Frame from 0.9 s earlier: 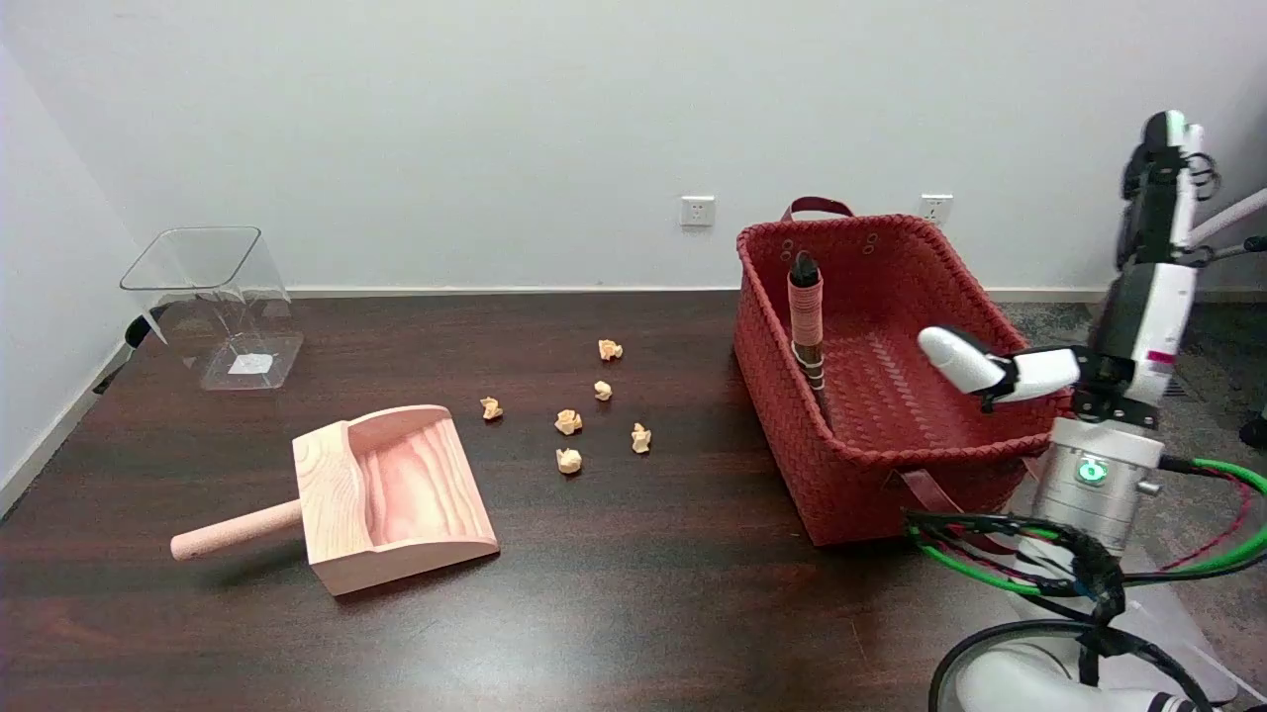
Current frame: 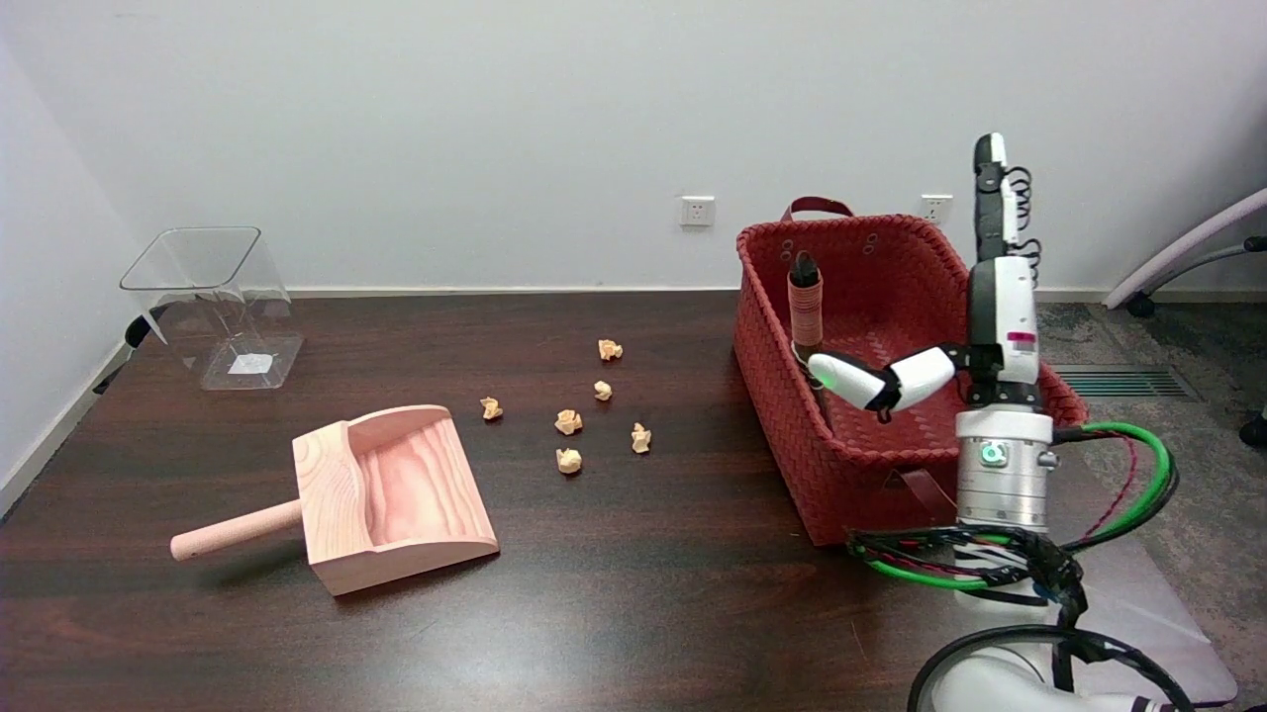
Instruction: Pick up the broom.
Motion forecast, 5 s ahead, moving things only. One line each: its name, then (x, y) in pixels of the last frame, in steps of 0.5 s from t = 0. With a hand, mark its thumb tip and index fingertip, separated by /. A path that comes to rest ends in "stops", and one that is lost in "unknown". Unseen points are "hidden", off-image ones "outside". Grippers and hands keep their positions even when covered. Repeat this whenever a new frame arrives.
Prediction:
small broom with pink handle: (812, 364) (812, 364) (810, 364) (806, 364) (807, 364) (808, 364) (810, 364) (810, 364) (812, 368) (824, 381) (833, 387)
five-fingered robot hand: (812, 362)/(992, 136) (762, 369)/(908, 146) (710, 375)/(825, 165) (692, 379)/(793, 182) (699, 367)/(800, 181) (712, 362)/(816, 186) (734, 368)/(845, 202) (725, 376)/(804, 235) (715, 364)/(766, 261) (718, 340)/(772, 296) (726, 322)/(780, 313)

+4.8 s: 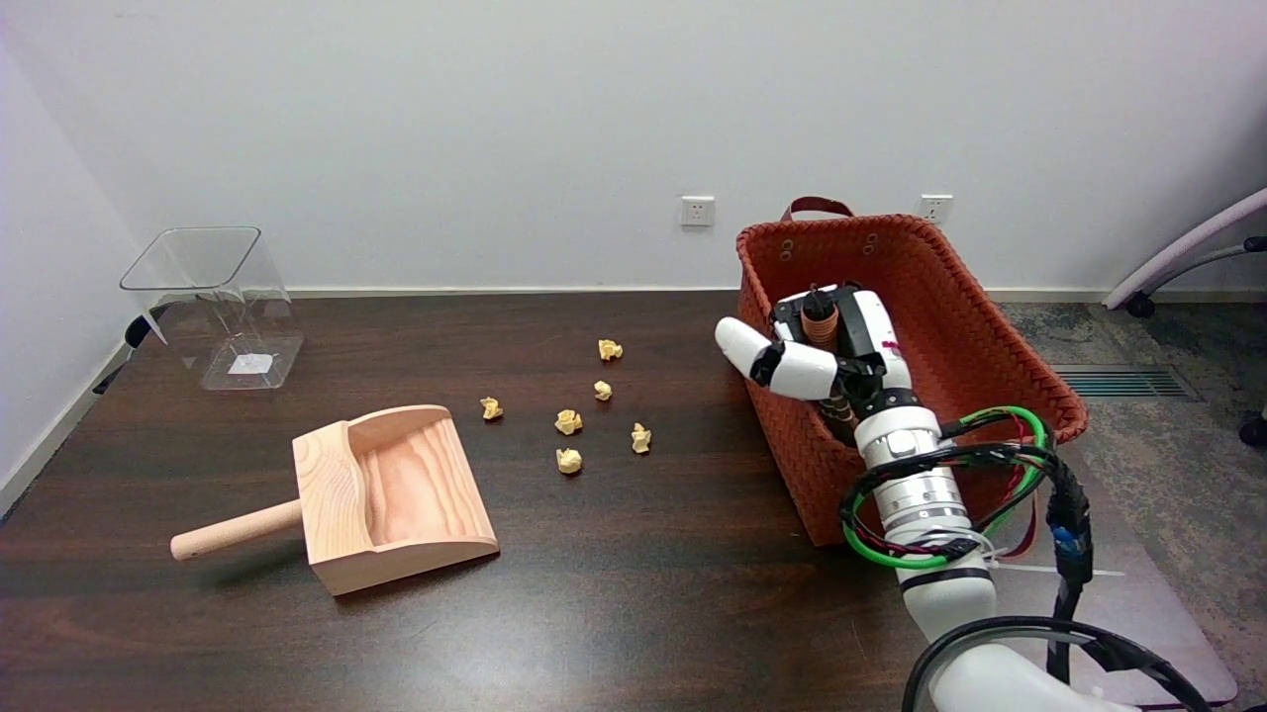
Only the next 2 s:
small broom with pink handle: (831, 390) (836, 382) (841, 375) (845, 336) (847, 301)
five-fingered robot hand: (721, 326)/(776, 316) (735, 315)/(785, 307) (750, 303)/(794, 298) (753, 262)/(791, 257) (750, 225)/(784, 220)

